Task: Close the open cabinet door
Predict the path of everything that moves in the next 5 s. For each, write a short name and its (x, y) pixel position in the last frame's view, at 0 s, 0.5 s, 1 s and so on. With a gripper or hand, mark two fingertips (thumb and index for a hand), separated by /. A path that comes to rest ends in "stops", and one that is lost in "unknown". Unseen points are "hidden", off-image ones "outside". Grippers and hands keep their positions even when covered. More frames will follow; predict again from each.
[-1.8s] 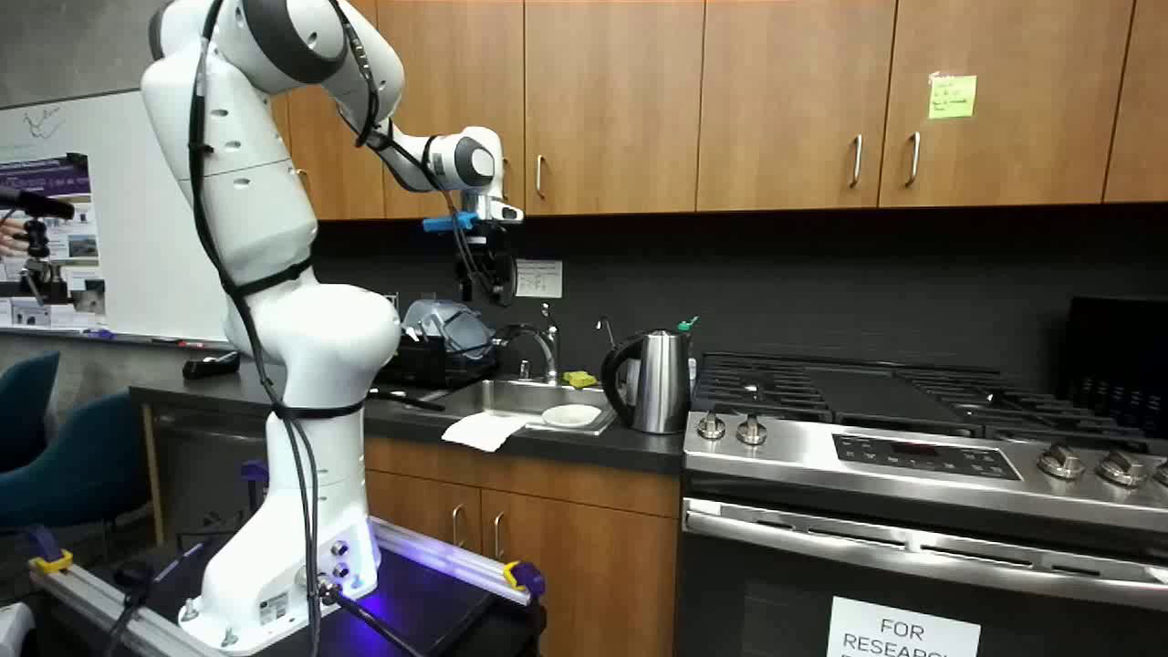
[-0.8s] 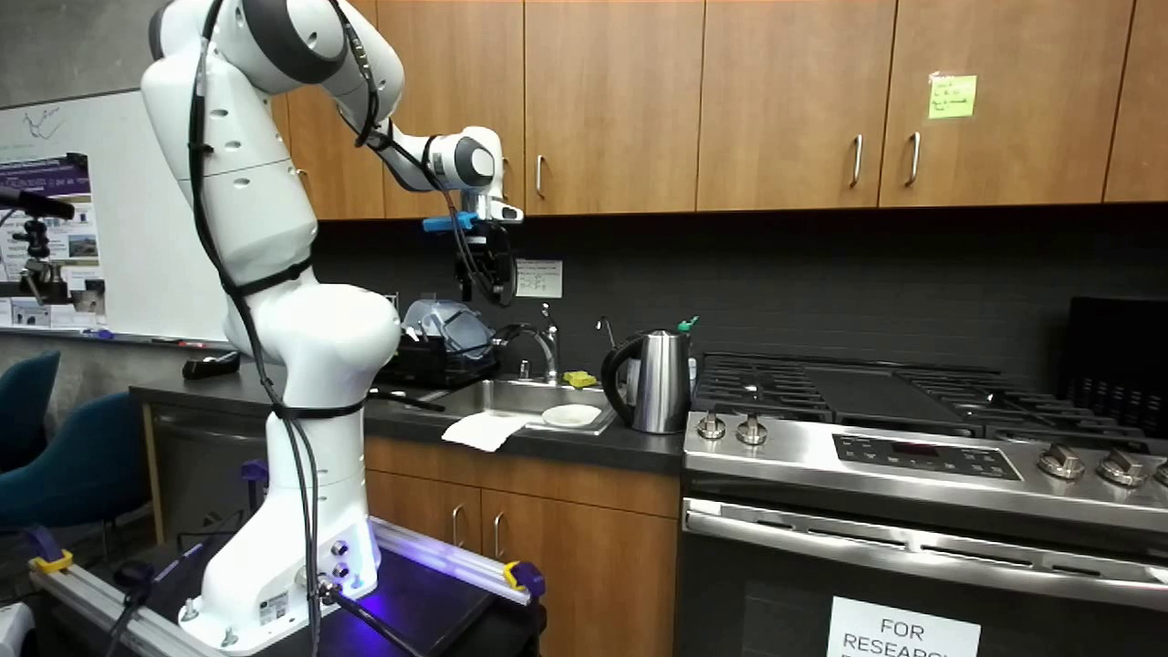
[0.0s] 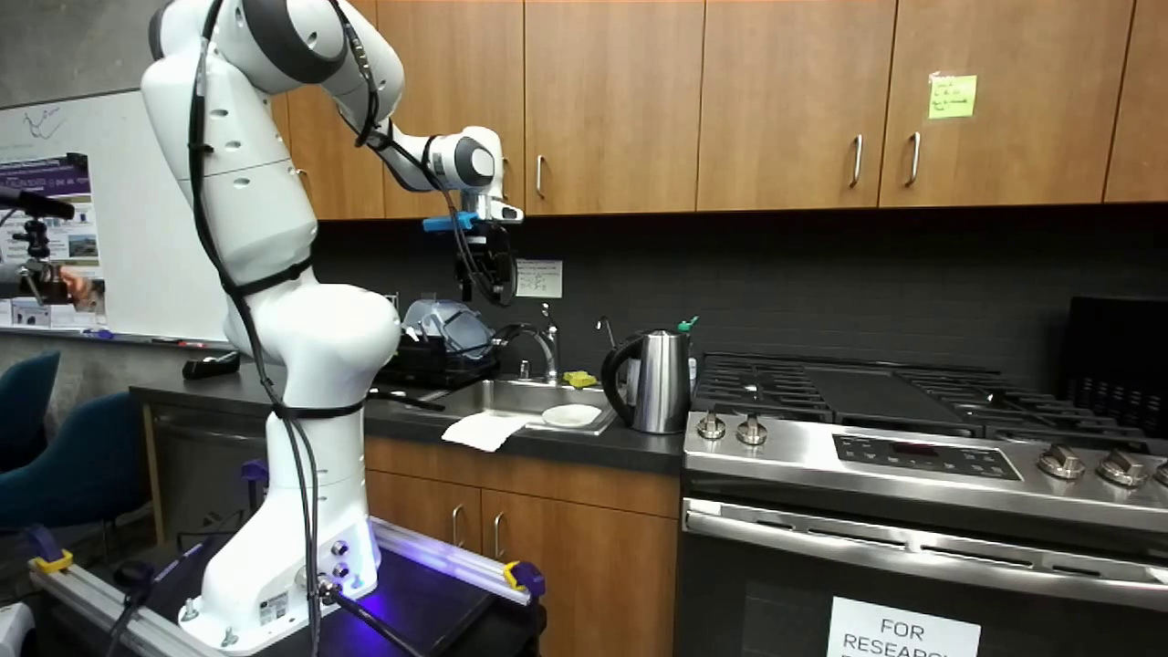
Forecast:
hand on the right: (82, 276)/(93, 290) outside outside (534, 156)/(542, 164) (523, 120)/(533, 132) (513, 83)/(525, 100) (508, 76)/(518, 91) (507, 87)/(520, 99) stops

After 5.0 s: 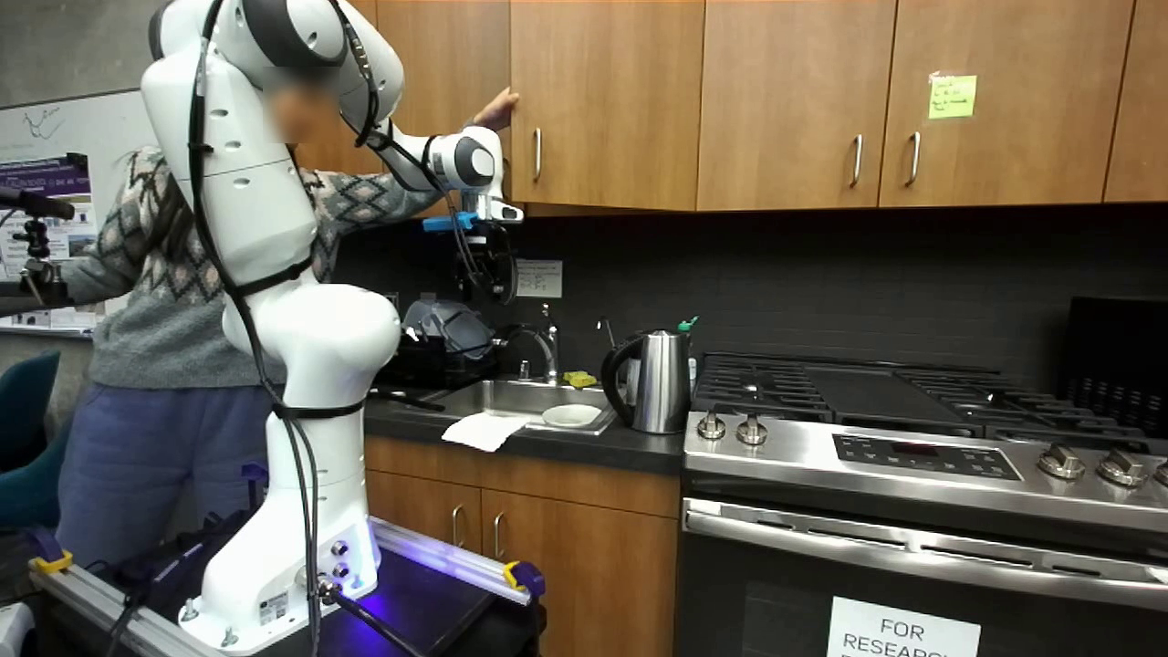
hand on the right: (509, 88)/(520, 97) (515, 84)/(527, 90) (522, 78)/(533, 80) (531, 70)/(538, 75) (526, 72)/(537, 72) (478, 61)/(501, 62) outside (168, 137)/(186, 133) (292, 105)/(312, 107) (486, 59)/(508, 63) (526, 71)/(546, 41)

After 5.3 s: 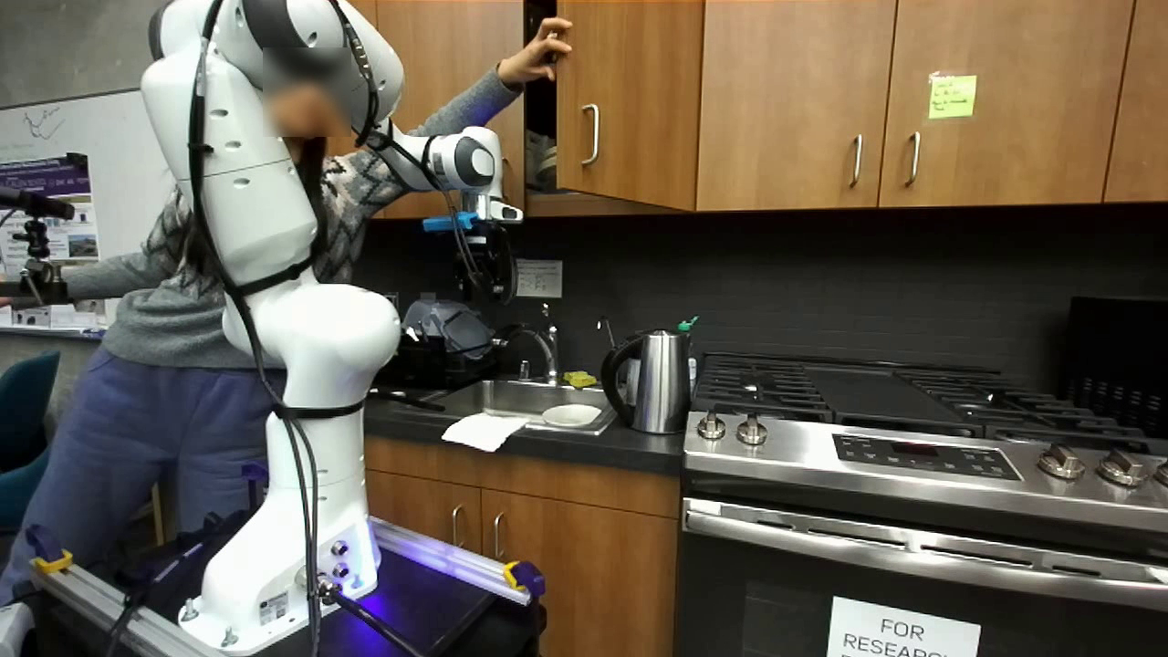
hand on the right: (553, 78)/(571, 26) (552, 84)/(572, 36) (551, 89)/(573, 46) (535, 93)/(552, 70) (527, 104)/(549, 77) (526, 105)/(549, 70) (435, 152)/(458, 120) (300, 223)/(323, 199) (164, 295)/(188, 278) outside outside

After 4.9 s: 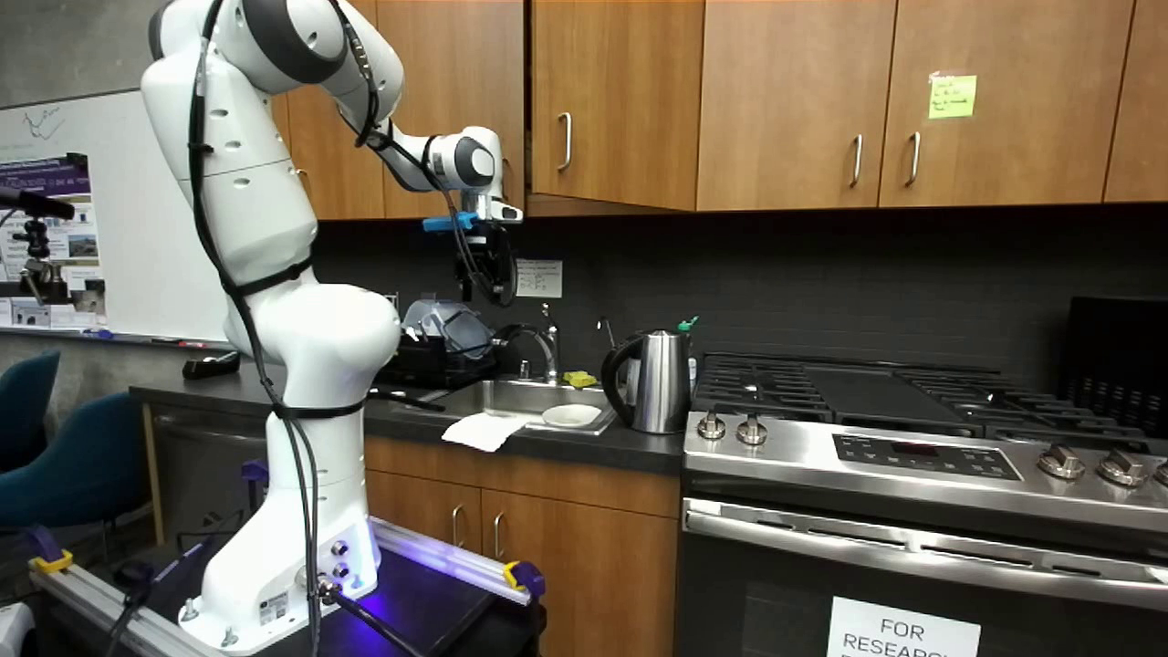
gripper: (496, 303)/(469, 301) (496, 303)/(469, 301) (496, 303)/(469, 301) (496, 303)/(470, 301) (494, 310)/(467, 309) (483, 328)/(456, 327) (458, 340)/(433, 340) (443, 345)/(423, 346) (449, 326)/(432, 324) (451, 306)/(438, 304) (463, 286)/(452, 285)

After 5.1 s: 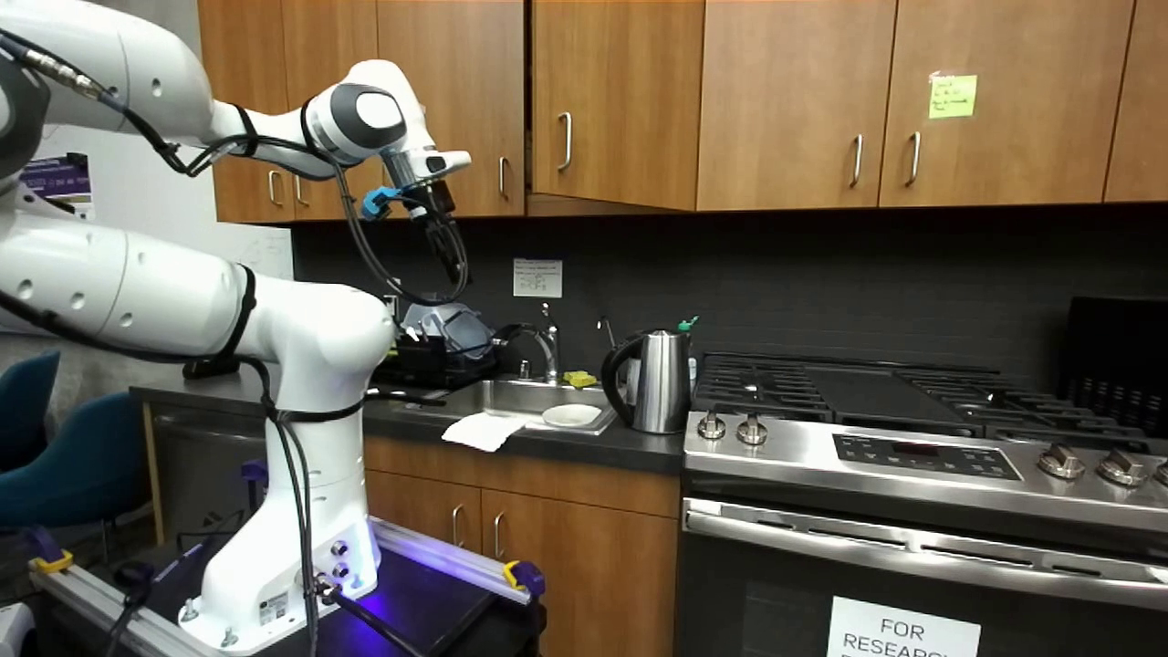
gripper: (469, 283)/(459, 282) (491, 279)/(485, 276) (512, 268)/(498, 262) (531, 260)/(512, 253) (551, 251)/(528, 246) (569, 222)/(544, 222) (579, 187)/(553, 192) (582, 159)/(556, 166) (588, 145)/(559, 153) (590, 145)/(557, 152) (585, 151)/(548, 156)

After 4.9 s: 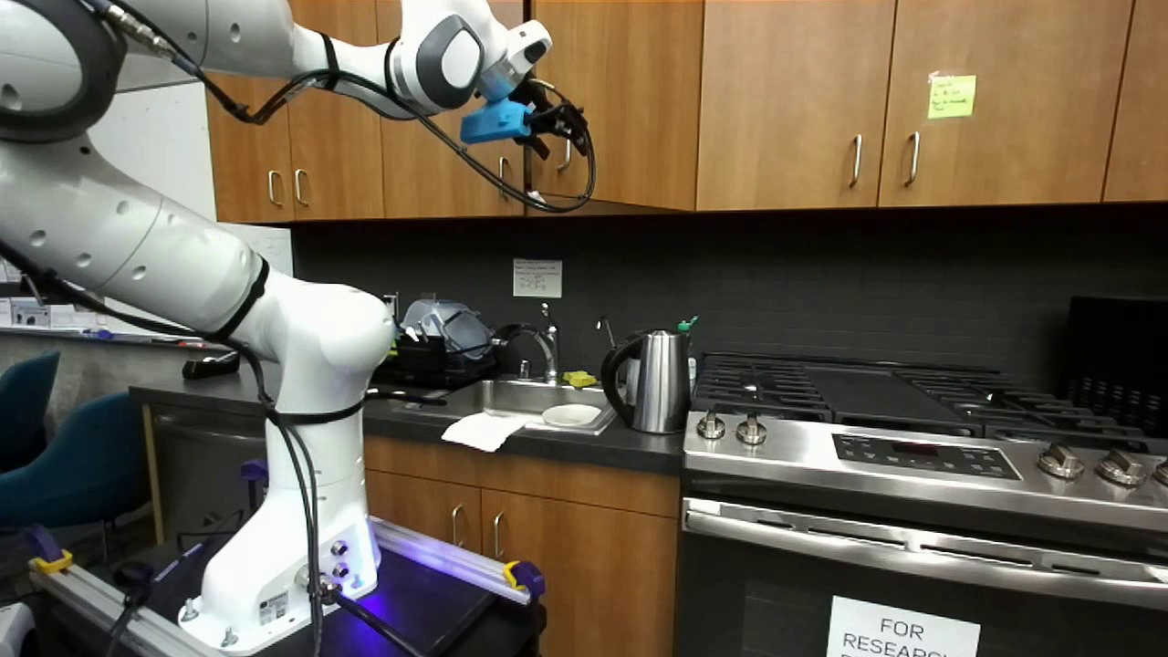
gripper: (586, 151)/(550, 156) (586, 150)/(548, 154) (590, 144)/(551, 149) (589, 146)/(550, 150) (585, 150)/(545, 153) (578, 151)/(538, 154) (568, 163)/(529, 165) (558, 170)/(537, 171) (542, 172)/(537, 172) stops

